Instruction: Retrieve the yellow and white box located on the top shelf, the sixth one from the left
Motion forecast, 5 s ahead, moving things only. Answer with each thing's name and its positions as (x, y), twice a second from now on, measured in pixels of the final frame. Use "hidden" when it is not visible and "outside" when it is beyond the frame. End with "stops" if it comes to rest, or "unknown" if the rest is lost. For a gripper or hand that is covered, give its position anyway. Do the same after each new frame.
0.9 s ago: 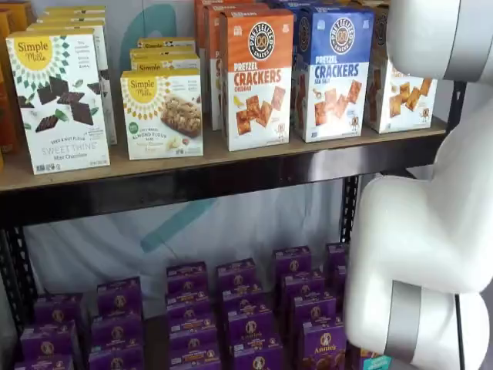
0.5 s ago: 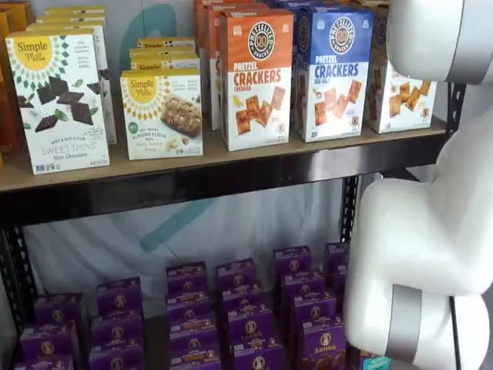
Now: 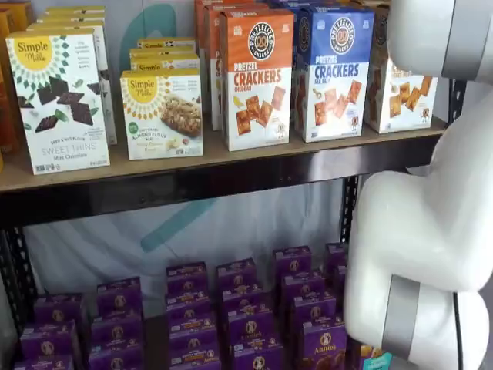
yellow and white pretzel crackers box: (404, 69) (404, 69) (404, 69) (404, 69) (405, 69) (405, 69) (406, 69) (406, 69) (408, 68) (414, 69) (424, 82)

